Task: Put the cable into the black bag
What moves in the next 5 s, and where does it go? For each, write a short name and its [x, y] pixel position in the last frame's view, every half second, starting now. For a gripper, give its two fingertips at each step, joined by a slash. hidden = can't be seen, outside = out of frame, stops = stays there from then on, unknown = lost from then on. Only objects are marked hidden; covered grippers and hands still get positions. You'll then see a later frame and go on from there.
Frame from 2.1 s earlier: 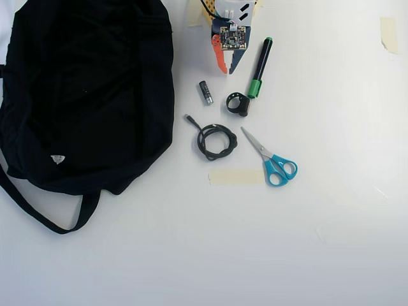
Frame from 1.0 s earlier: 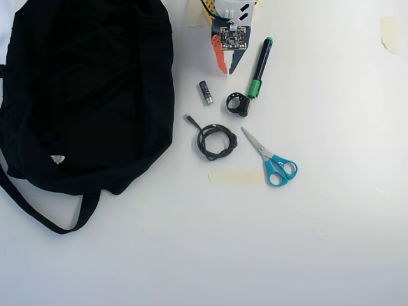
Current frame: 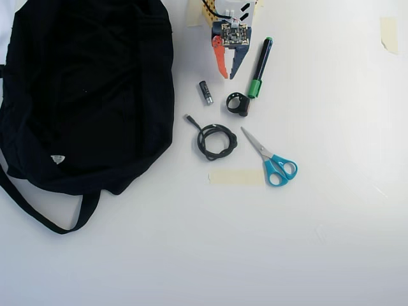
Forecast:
gripper: [224, 82]/[224, 82] [246, 107]/[246, 107] [265, 162]/[266, 162] [277, 191]/[277, 191] [275, 193]/[275, 193] [274, 193]/[274, 193] [258, 167]/[258, 167] [244, 115]/[244, 115] [242, 103]/[242, 103] [234, 106]/[234, 106] [216, 118]/[218, 119]

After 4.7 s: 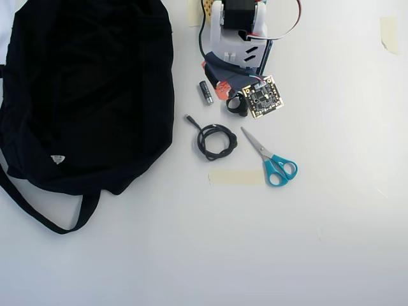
gripper: [224, 113]/[224, 113] [214, 125]/[220, 129] [209, 144]/[223, 154] [212, 154]/[226, 163] [215, 156]/[229, 166] [215, 160]/[228, 169] [215, 159]/[238, 175] [214, 158]/[236, 174] [212, 158]/[233, 174] [212, 158]/[230, 171] [211, 158]/[212, 159]

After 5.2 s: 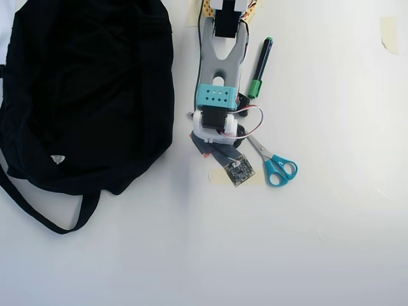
coiled black cable: [222, 136] [225, 137] [242, 145] [275, 161] [287, 131] [262, 78] [218, 68] [138, 54] [71, 54] [76, 46] [76, 46]
gripper: [211, 158]/[212, 159] [212, 162]/[212, 163] [221, 165]/[222, 165] [249, 166]/[250, 167] [262, 139]/[262, 140] [239, 92]/[240, 93] [197, 67]/[197, 68] [121, 51]/[121, 51] [47, 46]/[46, 46] [110, 59]/[104, 64] [236, 66]/[236, 66]

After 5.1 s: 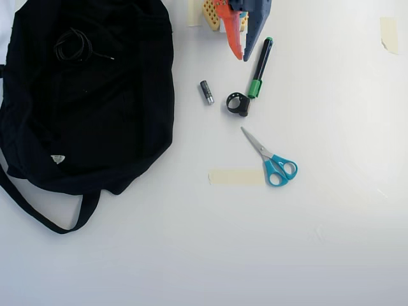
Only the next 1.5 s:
gripper: [238, 66]/[238, 66] [231, 74]/[231, 74] stops

